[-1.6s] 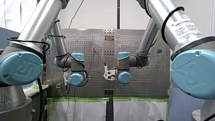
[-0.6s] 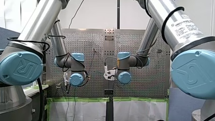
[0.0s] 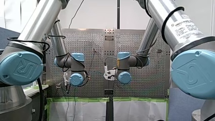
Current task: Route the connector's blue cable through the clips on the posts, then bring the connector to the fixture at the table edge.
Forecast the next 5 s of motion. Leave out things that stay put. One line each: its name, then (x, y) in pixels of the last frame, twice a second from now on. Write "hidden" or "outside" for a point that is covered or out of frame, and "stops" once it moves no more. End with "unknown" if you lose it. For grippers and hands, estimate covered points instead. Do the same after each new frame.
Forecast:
robot's left gripper: (84, 74) (84, 74) (84, 74) (84, 74) (84, 74) (84, 74) (84, 74) (84, 74) (84, 74) (84, 74) (84, 79)
robot's right gripper: (115, 71) (115, 71) (115, 71) (115, 71) (115, 71) (115, 71) (115, 71) (115, 71) (115, 71) (115, 71) (116, 79)

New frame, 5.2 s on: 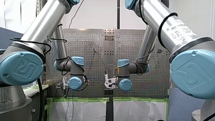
thin blue cable with connector: (81, 85) (80, 82) (80, 79) (80, 77) (78, 72) (77, 71) (77, 70) (78, 70) stops
robot's left gripper: (84, 79) (84, 79) (85, 77) (84, 71) (84, 60) (86, 51) (84, 53) (85, 53) (86, 52) stops
robot's right gripper: (116, 80) (116, 80) (115, 76) (111, 67) (112, 56) (114, 55) (115, 51) (117, 49) (118, 50) stops

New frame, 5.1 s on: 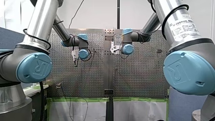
thin blue cable with connector: (80, 69) (80, 68) (79, 68) (80, 68) (80, 68) (80, 68) (81, 68) (81, 68) (83, 68) (85, 69) (86, 70)

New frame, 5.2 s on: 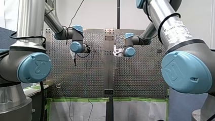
robot's left gripper: (89, 50) (88, 49) (87, 50) (87, 50) (91, 49) (92, 49) (91, 49) (92, 50) (93, 49) (99, 52) (103, 51)

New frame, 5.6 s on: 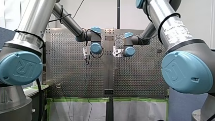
thin blue cable with connector: (86, 70) (86, 70) (86, 70) (86, 70) (86, 70) (86, 70) (86, 69) (85, 69) (85, 69) (84, 67) (84, 66)
robot's left gripper: (99, 51) (100, 51) (100, 50) (100, 51) (100, 50) (98, 51) (100, 50) (98, 50) (99, 53) (101, 61) (103, 63)
robot's right gripper: (121, 54) (120, 54) (120, 54) (120, 54) (120, 54) (120, 54) (120, 54) (120, 55) (120, 56) (122, 60) (123, 61)

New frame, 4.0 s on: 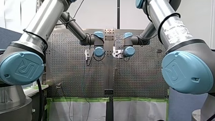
thin blue cable with connector: (85, 69) (84, 67) (84, 66) (84, 65) (84, 64) (85, 63) (85, 62) (85, 62) (86, 61) stops
robot's left gripper: (99, 53) (101, 61) (103, 63) (104, 65) (105, 66) (105, 69) (106, 69) (107, 70) stops
robot's right gripper: (120, 56) (122, 60) (123, 61) (124, 57) (125, 60) (128, 68) (130, 72) (132, 70) (134, 72) (136, 71) (136, 70)

